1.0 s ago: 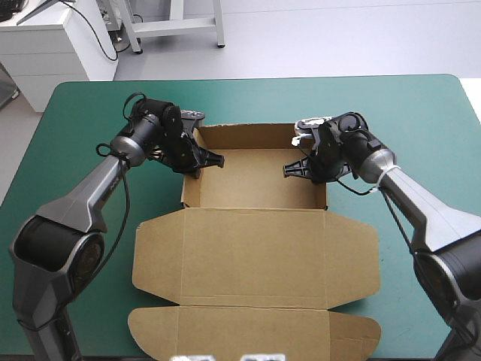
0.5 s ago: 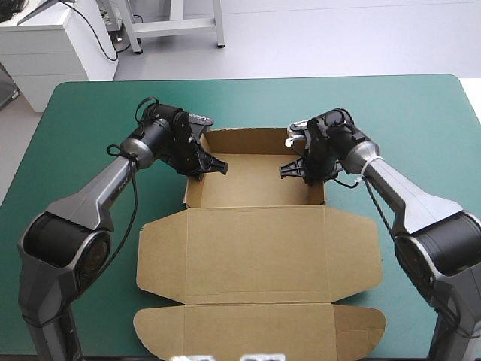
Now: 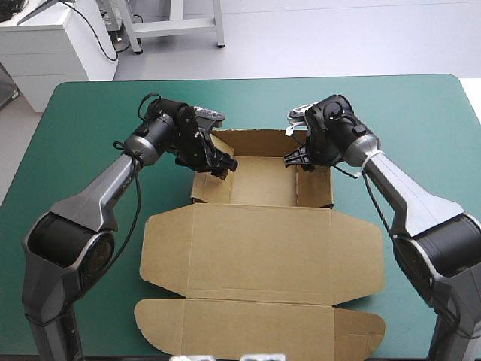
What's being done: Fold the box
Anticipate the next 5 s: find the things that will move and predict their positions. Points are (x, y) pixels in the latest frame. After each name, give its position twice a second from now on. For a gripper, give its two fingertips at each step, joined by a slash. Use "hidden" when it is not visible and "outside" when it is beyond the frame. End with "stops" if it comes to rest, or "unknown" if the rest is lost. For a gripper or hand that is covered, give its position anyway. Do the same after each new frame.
brown cardboard box: (262, 249) (262, 249) (262, 249) (262, 249) (263, 249) (294, 244) (367, 236) (414, 240) stops
left gripper: (216, 175)/(224, 179) (180, 195)/(188, 198) (144, 215)/(152, 218) (108, 235)/(115, 237) (99, 283)/(106, 285) (98, 289)/(104, 291) stops
right gripper: (305, 170)/(312, 171) (308, 172)/(319, 172) (310, 173)/(326, 173) (313, 175)/(334, 174) (313, 177)/(324, 177) (349, 174)/(356, 174) (404, 171)/(411, 171) outside outside (462, 203)/(479, 202) (450, 222)/(467, 221)

